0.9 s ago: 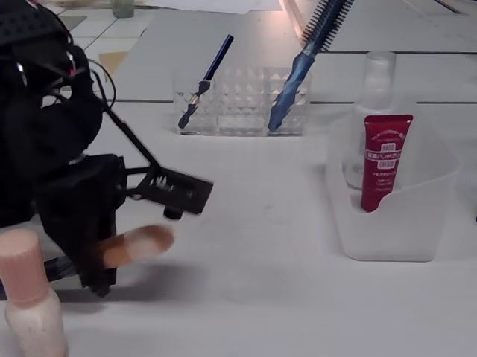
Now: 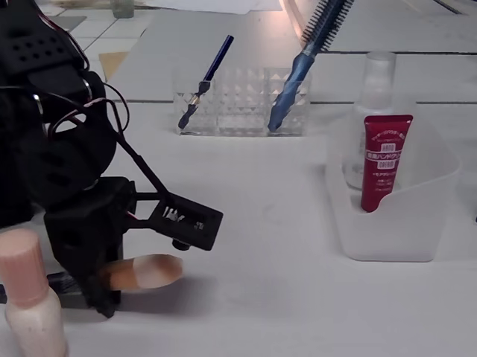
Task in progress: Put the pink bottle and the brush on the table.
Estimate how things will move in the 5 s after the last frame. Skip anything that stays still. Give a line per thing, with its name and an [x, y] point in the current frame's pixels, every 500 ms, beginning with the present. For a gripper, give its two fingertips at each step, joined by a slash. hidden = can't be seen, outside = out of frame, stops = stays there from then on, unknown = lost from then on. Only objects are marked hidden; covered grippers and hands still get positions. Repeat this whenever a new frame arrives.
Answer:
makeup brush with navy and gold handle: [92, 280] [96, 292] [98, 293] [99, 288] stops
gripper: [117, 311]/[119, 308] [121, 312]/[128, 301] [124, 314]/[138, 288] [127, 305]/[150, 266] [137, 280]/[175, 235] [220, 208]/[285, 162] [304, 113]/[353, 48] [277, 100]/[294, 68] [212, 139]/[212, 138] [186, 165]/[186, 165] [177, 174]/[177, 174]

